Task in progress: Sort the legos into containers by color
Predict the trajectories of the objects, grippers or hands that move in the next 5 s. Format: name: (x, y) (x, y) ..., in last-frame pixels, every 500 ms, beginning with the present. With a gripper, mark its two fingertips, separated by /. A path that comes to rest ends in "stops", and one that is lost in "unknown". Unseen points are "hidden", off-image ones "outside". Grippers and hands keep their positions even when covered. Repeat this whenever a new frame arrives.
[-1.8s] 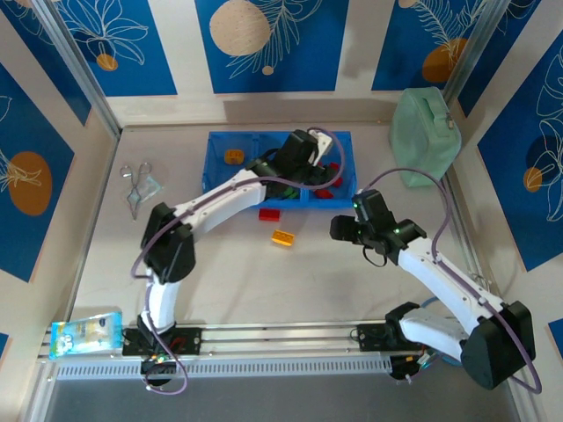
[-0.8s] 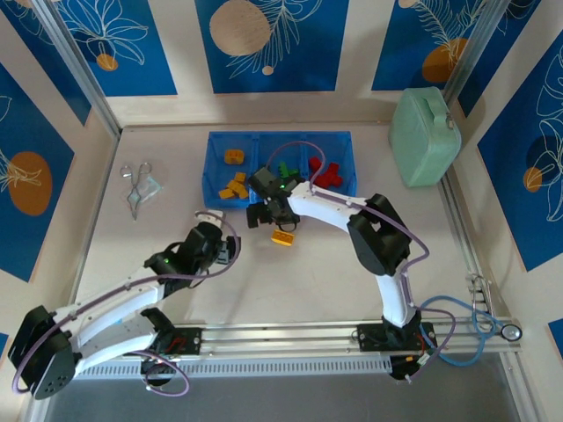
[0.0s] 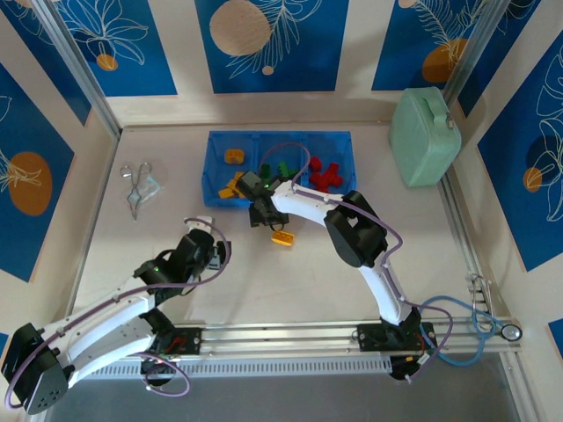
robot's right gripper: (262, 220)/(280, 218) (269, 225)/(281, 223) (264, 218)/(283, 214) (249, 213)/(273, 208) (246, 217)/(267, 210) (241, 215)/(261, 207) (234, 211)/(253, 202) (235, 222)/(254, 213) (245, 226)/(266, 216) (255, 222)/(272, 212) (260, 229)/(271, 223)

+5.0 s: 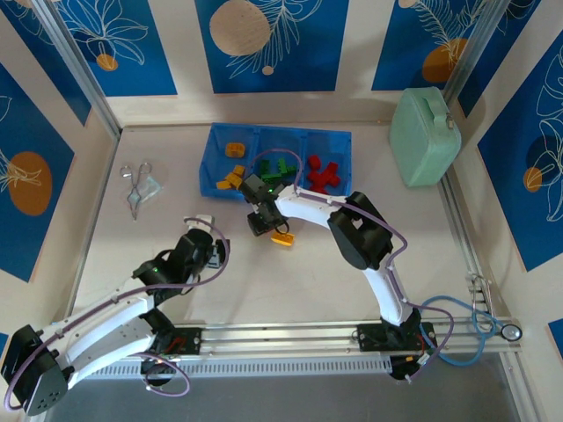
robot's left gripper: (201, 239)/(222, 241) (204, 238)/(226, 241) (215, 240)/(235, 244) (234, 237)/(254, 242) (269, 228)/(290, 237) (275, 234)/(296, 244) (277, 238)/(287, 244) (271, 218)/(278, 220) (241, 171)/(248, 172) (230, 166)/(238, 165) (224, 165)/(242, 165)
robot's right gripper: (260, 229)/(271, 223) (270, 209)/(280, 204) (323, 173)/(333, 172) (318, 174)/(341, 172) (325, 177)/(352, 176) (330, 189)/(358, 188) (332, 191)/(359, 191) (334, 199)/(361, 199) (338, 216)/(364, 217) stops

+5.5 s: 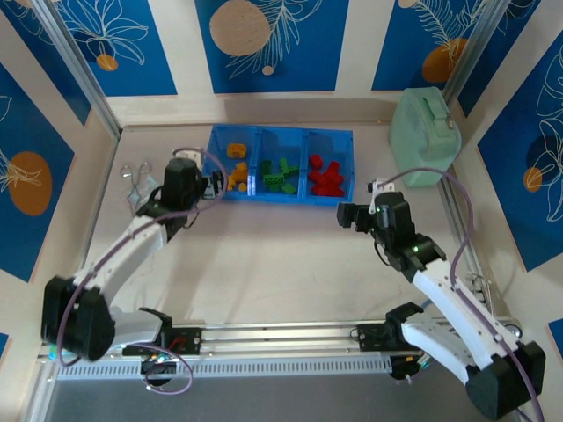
robot's left gripper: (192, 175)/(220, 174) (163, 216)/(197, 217) (144, 236)/(179, 232) (136, 238)/(171, 229) (133, 233)/(167, 223) (137, 227)/(169, 217) (145, 215)/(177, 208) (167, 206)/(198, 208) (161, 198)/(192, 198) stops
robot's right gripper: (346, 205)/(379, 205) (365, 225)/(398, 227) (367, 233)/(400, 235) (375, 221)/(407, 228) (376, 207)/(407, 215) (376, 201)/(407, 209) (383, 199)/(413, 208) (356, 202)/(387, 201) (365, 191)/(395, 194) stops

